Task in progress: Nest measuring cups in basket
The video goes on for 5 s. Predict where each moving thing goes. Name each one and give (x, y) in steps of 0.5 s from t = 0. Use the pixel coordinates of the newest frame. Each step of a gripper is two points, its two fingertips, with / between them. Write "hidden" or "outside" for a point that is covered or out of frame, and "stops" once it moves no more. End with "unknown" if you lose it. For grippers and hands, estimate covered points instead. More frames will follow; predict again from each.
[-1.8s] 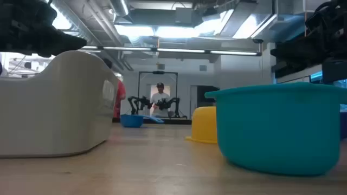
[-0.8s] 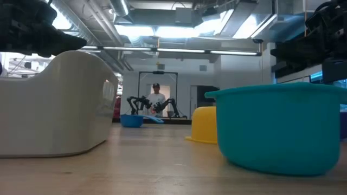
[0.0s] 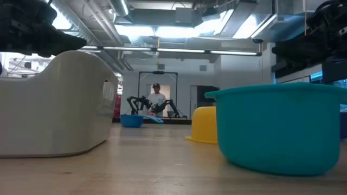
robot's right gripper: (279, 46)/(272, 51) (280, 45)/(269, 54) (286, 37)/(268, 54) outside/(269, 22) outside/(244, 3) outside/(222, 17) outside/(233, 25) (263, 25)/(250, 68) (260, 83)/(250, 104) (264, 115)/(254, 125) (261, 118)/(256, 123)

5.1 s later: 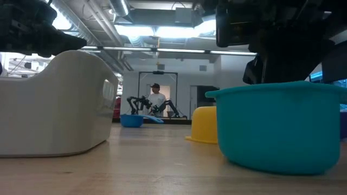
teal measuring cup: (279, 127) (282, 127) (290, 118) (296, 102) (244, 17) (198, 7) (158, 5) (93, 4) (54, 18) (37, 43) (19, 69)
white plastic basket: (55, 107) (55, 107) (55, 107) (55, 107) (55, 107) (55, 107) (55, 107) (55, 107) (57, 107) (61, 107) (64, 107)
robot's left gripper: (85, 42)/(85, 42) (85, 42)/(85, 42) (85, 42)/(85, 42) (85, 42)/(85, 42) (85, 42)/(85, 42) (85, 42)/(85, 42) (86, 43)/(86, 43) (90, 47)/(90, 47) stops
robot's right gripper: (261, 119)/(256, 123) (261, 119)/(257, 123) (259, 121)/(258, 121) (264, 116)/(263, 116) (216, 28)/(216, 29) outside outside outside (40, 21)/(41, 21) (36, 51)/(36, 52) (44, 85)/(44, 85)

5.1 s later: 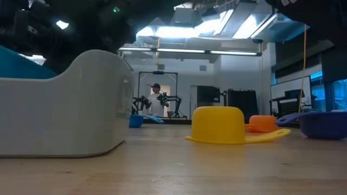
white plastic basket: (65, 107) (65, 107) (65, 107) (70, 112) stops
robot's right gripper: (41, 84)/(41, 85) (43, 87)/(44, 88) (39, 85)/(46, 88) (32, 80)/(49, 90) outside/(63, 16) outside (239, 11)/(227, 28) (292, 75)/(277, 81) (294, 103)/(277, 109) (280, 104)/(265, 110) (273, 114)/(258, 117)

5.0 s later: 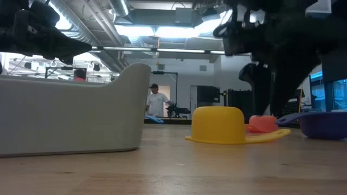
yellow measuring cup: (223, 127) (223, 127) (223, 127) (223, 127) (223, 127) (221, 126) (212, 113) (191, 81) (172, 50) (152, 20) (144, 16)
robot's left gripper: (91, 47)/(91, 47) (91, 47)/(91, 47) (91, 47)/(91, 47) (91, 47)/(91, 47) (91, 47)/(91, 47) (91, 47)/(91, 47) (91, 47)/(91, 47) (91, 41)/(91, 41) (89, 16)/(86, 13) (89, 11)/(86, 7) (95, 14)/(94, 12)
robot's right gripper: (273, 114)/(258, 117) (279, 140)/(264, 137) (279, 147)/(266, 143) (279, 148)/(267, 144) (279, 148)/(267, 144) (277, 147)/(269, 145) (267, 132)/(259, 132) (245, 92)/(239, 99) (207, 40)/(205, 51) (177, 11)/(179, 25) (163, 6)/(165, 19)

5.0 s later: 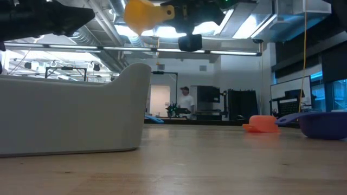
yellow measuring cup: (144, 16) (144, 16) (144, 16) (145, 17) (146, 16) (146, 15) (145, 15) (144, 14) (140, 9) hidden hidden
robot's left gripper: (95, 14)/(94, 12) (112, 3)/(111, 0) (124, 8)/(125, 8) (132, 11)/(133, 12) (135, 13)/(135, 13) (135, 11)/(135, 11) (135, 11)/(135, 11) (135, 10)/(135, 10) (134, 6)/(134, 6) outside outside
robot's right gripper: (163, 6)/(165, 19) (163, 6)/(165, 20) (163, 7)/(165, 20) (162, 7)/(164, 20) (162, 7)/(164, 20) (160, 4)/(162, 18) (160, 3)/(162, 17) (161, 1)/(163, 16) (165, 10)/(165, 24) (197, 41)/(197, 50) (218, 34)/(214, 43)

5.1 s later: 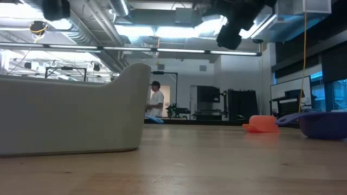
yellow measuring cup: hidden hidden (44, 35) (41, 45) (38, 55) (36, 73) (31, 96) (30, 100) stops
robot's left gripper: outside outside (5, 50)/(6, 50) outside/(1, 65) outside (1, 78)/(10, 77) outside/(18, 64) (70, 31)/(78, 18) (124, 46)/(126, 38) (135, 49)/(136, 42) (134, 47)/(133, 40)
robot's right gripper: (224, 37)/(220, 45) (240, 56)/(235, 64) (241, 63)/(235, 70) (238, 61)/(233, 68) (237, 61)/(232, 68) (236, 60)/(230, 67) (236, 60)/(230, 67) (239, 62)/(234, 69) (240, 58)/(234, 72) (282, 77)/(283, 90) (329, 74)/(333, 86)

